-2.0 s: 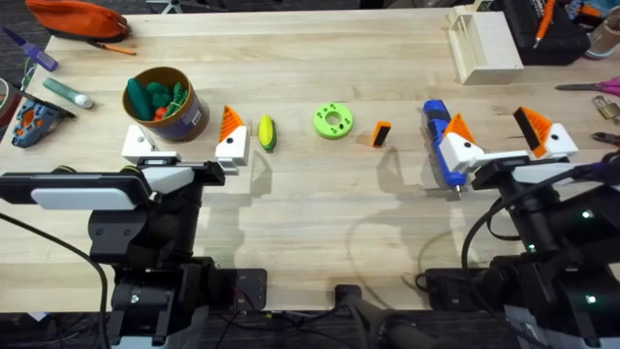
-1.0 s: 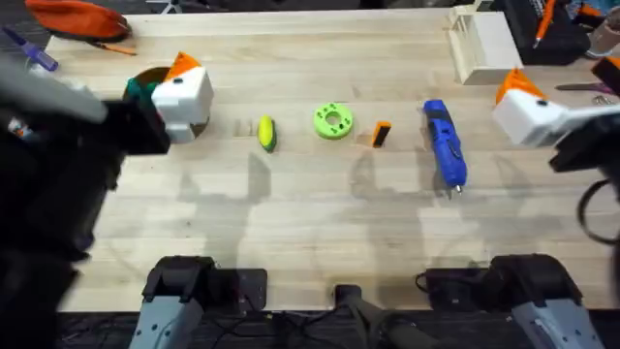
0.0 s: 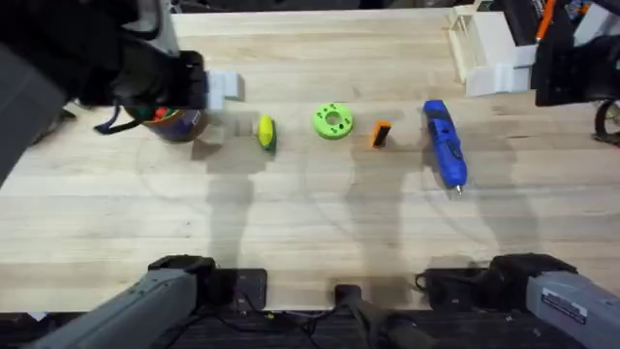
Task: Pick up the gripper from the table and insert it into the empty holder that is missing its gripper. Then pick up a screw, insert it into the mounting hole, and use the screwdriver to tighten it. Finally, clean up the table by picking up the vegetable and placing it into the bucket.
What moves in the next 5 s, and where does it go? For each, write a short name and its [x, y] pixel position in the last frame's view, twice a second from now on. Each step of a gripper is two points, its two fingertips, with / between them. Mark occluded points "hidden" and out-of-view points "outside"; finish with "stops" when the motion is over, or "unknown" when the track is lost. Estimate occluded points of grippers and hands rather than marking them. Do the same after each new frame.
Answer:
robot's left gripper: [175, 93]/[230, 92] [240, 112]/[283, 109] [250, 129]/[288, 125] [259, 134]/[291, 131] [276, 134]/[277, 133] [277, 133]/[277, 133] [277, 81]/[277, 81] [237, 70]/[288, 63] [205, 101]/[262, 93] [154, 88]/[224, 75] [129, 63]/[205, 50]

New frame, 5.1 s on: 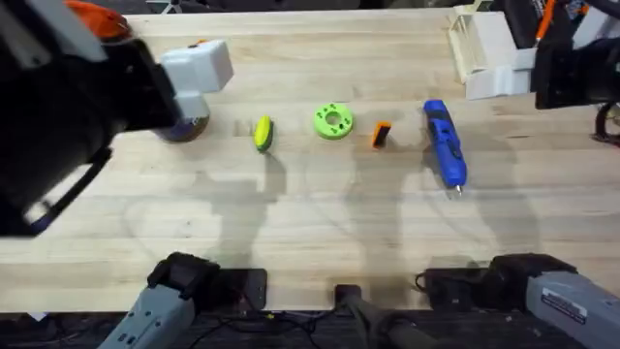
robot's left gripper: [135, 59]/[209, 47] [161, 69]/[226, 64] [193, 85]/[252, 97] [239, 112]/[287, 139] [274, 129]/[312, 169] [299, 153]/[325, 203] [306, 161]/[328, 215] stops
robot's right gripper: [475, 87]/[535, 81] [475, 87]/[535, 82] [475, 87]/[534, 82] [475, 87]/[535, 81] [475, 87]/[535, 81] [475, 87]/[535, 81] [475, 87]/[535, 81] [475, 87]/[535, 81] [475, 87]/[535, 81] [475, 86]/[533, 87] [459, 98]/[515, 113]

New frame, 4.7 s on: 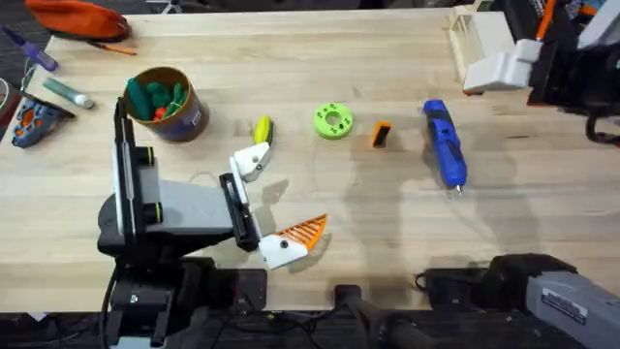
robot's right gripper: [473, 86]/[528, 98] [437, 108]/[494, 121] [392, 110]/[448, 120] [374, 122]/[426, 131] [366, 125]/[414, 134] [364, 122]/[405, 131] [369, 126]/[395, 132] [373, 127]/[392, 131] [376, 127]/[390, 130] [380, 127]/[389, 128] [385, 127]/[385, 127]

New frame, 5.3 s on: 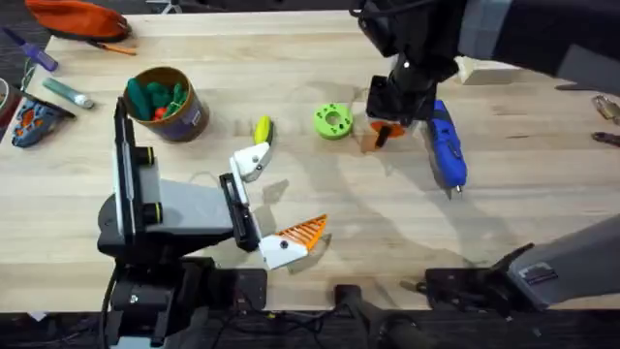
orange gripper finger with black pad: [382, 135] [358, 130] [335, 126] [323, 127] [330, 137] [330, 150] [328, 159] [322, 161] [307, 162] [301, 160] [296, 160]
robot's right gripper: [386, 128]/[386, 128] [386, 86]/[386, 86] [344, 100]/[344, 100] [330, 129]/[330, 129] [350, 130]/[350, 130] [348, 149]/[348, 149] [347, 157]/[347, 157] [345, 159]/[345, 159] [326, 158]/[326, 158] [320, 156]/[320, 156] [315, 157]/[315, 157]

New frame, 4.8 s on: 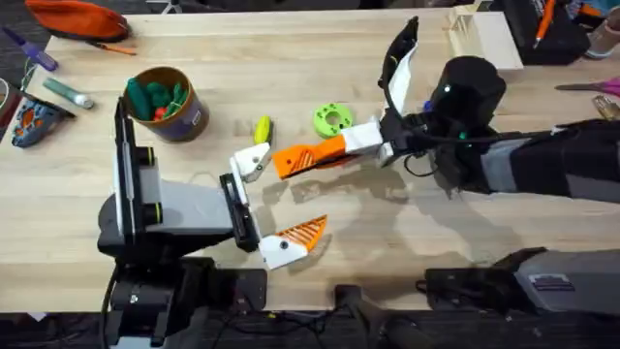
orange gripper finger with black pad: [296, 161] [295, 159] [294, 160] [292, 161] [289, 162] [288, 162] [286, 161] [282, 162] [277, 163] [274, 164] [270, 161]
robot's right gripper: [316, 156]/[316, 156] [314, 155]/[314, 155] [311, 159]/[311, 159] [311, 158]/[311, 158] [308, 160]/[308, 160] [306, 158]/[306, 158] [303, 159]/[303, 159] [298, 160]/[298, 160] [297, 159]/[297, 159] [288, 161]/[288, 161] [287, 155]/[287, 155]

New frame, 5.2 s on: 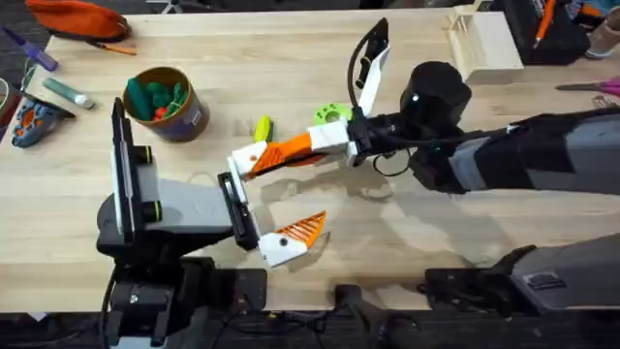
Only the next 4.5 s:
robot's right gripper: [285, 153]/[285, 153] [281, 154]/[281, 154] [280, 152]/[280, 152] [280, 152]/[280, 152] [280, 152]/[280, 152] [279, 153]/[279, 153] [278, 152]/[278, 152] [277, 149]/[279, 152] [271, 137]/[282, 154] [297, 126]/[310, 144]

